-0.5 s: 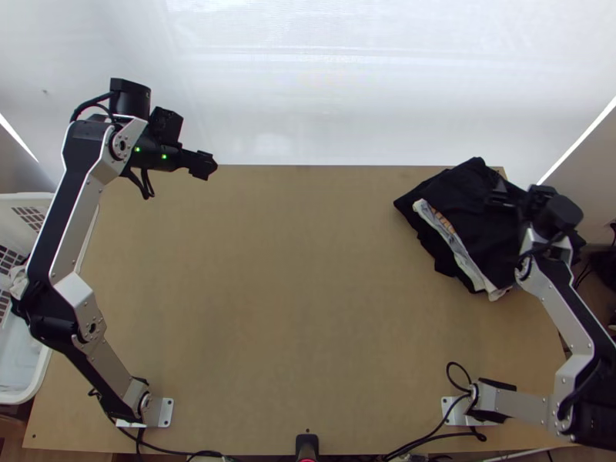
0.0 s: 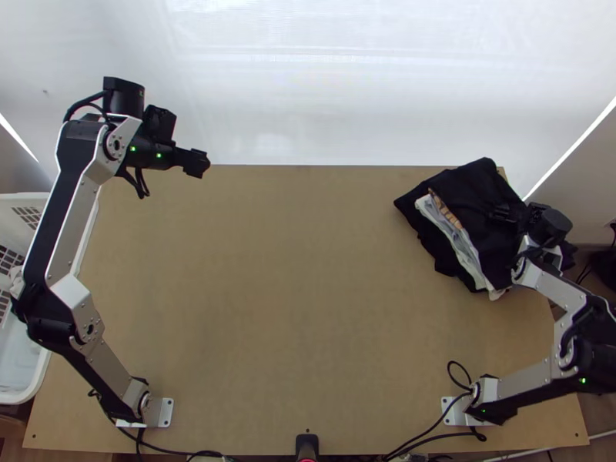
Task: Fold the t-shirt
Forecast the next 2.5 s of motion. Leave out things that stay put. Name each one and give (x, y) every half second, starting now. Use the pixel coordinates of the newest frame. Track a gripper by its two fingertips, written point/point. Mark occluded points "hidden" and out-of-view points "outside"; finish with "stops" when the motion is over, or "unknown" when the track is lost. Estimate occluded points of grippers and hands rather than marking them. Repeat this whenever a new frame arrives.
robot's left gripper: (179, 157)/(211, 166) (154, 147)/(189, 150) (121, 163)/(160, 160) (83, 220)/(125, 214) (101, 263)/(140, 258) (120, 281)/(157, 278)
robot's right gripper: (497, 207)/(531, 215) (509, 164)/(554, 167) (538, 150)/(602, 152) (531, 227)/(592, 231) (481, 261)/(530, 261) (456, 273)/(498, 272)

